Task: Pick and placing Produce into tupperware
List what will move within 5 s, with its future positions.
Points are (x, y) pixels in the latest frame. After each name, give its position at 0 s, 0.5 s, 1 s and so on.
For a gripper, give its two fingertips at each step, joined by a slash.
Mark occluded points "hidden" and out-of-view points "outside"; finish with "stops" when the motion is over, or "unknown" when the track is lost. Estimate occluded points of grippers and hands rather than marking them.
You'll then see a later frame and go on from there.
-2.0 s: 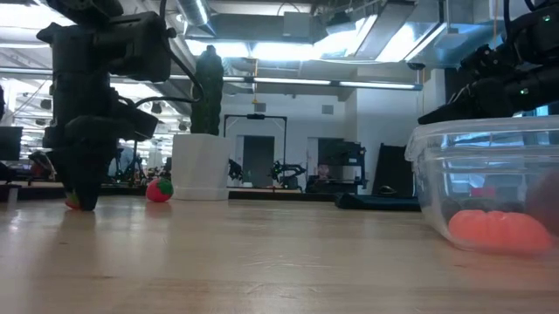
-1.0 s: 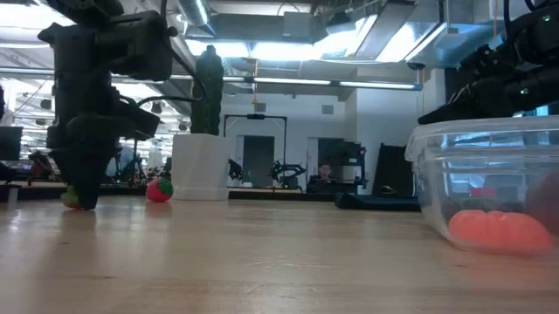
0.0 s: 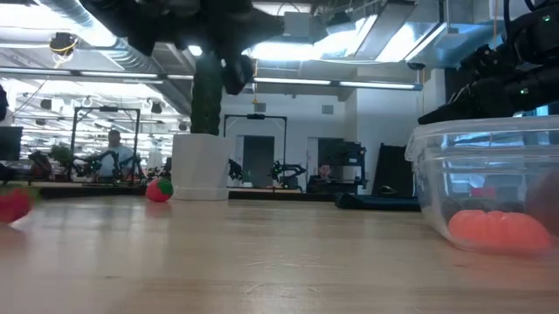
strawberry with long stem: (11, 205) (49, 204) (57, 203) stops
robot's left gripper: (282, 28)/(282, 26) (285, 40)/(284, 35) (291, 47)/(286, 18) (291, 66)/(292, 27) (291, 63)/(291, 26) (256, 118)/(265, 94) (125, 118)/(147, 109) (99, 114)/(123, 104) (65, 168)/(92, 163) (43, 195)/(75, 191) (26, 220)/(55, 226)

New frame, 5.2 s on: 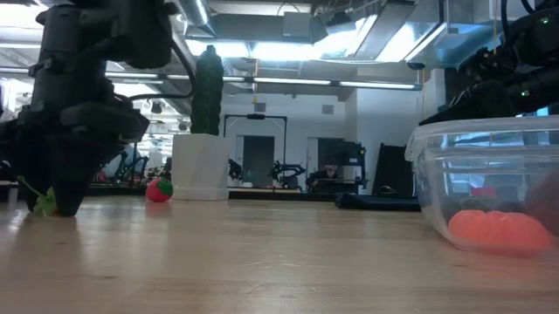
strawberry with long stem: (57, 203) (57, 203) (56, 203) (53, 203) (50, 200) (158, 125) (303, 49) (359, 44) hidden hidden hidden
robot's left gripper: (30, 214)/(59, 219) (33, 213)/(58, 217) (46, 212)/(65, 215) (49, 213)/(61, 214) (45, 213)/(54, 214) (152, 147)/(160, 128) (309, 51)/(308, 35) (415, 70)/(418, 60) (473, 147)/(480, 140) (473, 146)/(484, 136) (416, 116)/(422, 106)

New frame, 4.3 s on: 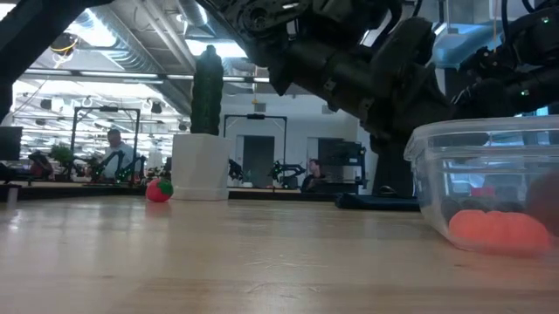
robot's left gripper: (473, 146)/(482, 138) (452, 139)/(462, 129) (345, 90)/(349, 83) (253, 38)/(253, 26) outside outside outside (118, 6)/outside (32, 106)/outside outside outside
robot's right gripper: (417, 129)/(416, 129) (417, 130)/(416, 130) (421, 141)/(420, 142) stops

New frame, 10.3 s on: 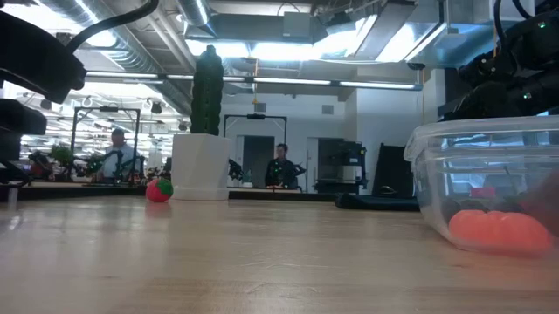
leafy red strawberry: hidden hidden (177, 72) (377, 19) (470, 106) (493, 195) (490, 202) stops
robot's left gripper: outside outside (185, 97)/(162, 52) (390, 20)/(392, 6) (482, 99)/(495, 92) (477, 107)/(498, 95) (419, 100)/(427, 89) (285, 60)/(284, 54) (187, 83)/(188, 82) (166, 127)/(168, 126) (154, 162)/(152, 162)

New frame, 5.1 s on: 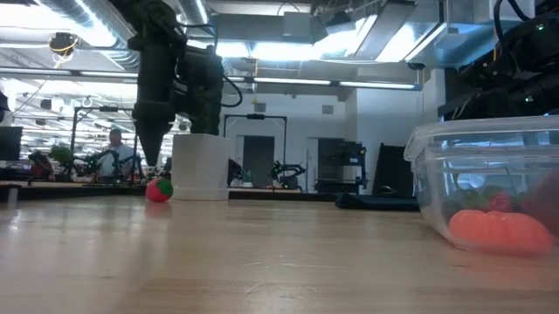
round toy strawberry: (159, 190) (159, 190) (159, 190) (159, 190) (159, 190) (159, 190) (159, 190) (159, 190) (164, 187) (184, 170) (204, 154)
robot's left gripper: (153, 165)/(152, 165) (158, 166)/(161, 167) (156, 165)/(160, 167) (155, 164)/(159, 168) (160, 164)/(167, 168) (153, 177)/(161, 183) (158, 188)/(166, 195) (153, 195)/(162, 202) (156, 196)/(163, 201) (156, 196)/(161, 200) (173, 188)/(177, 186)

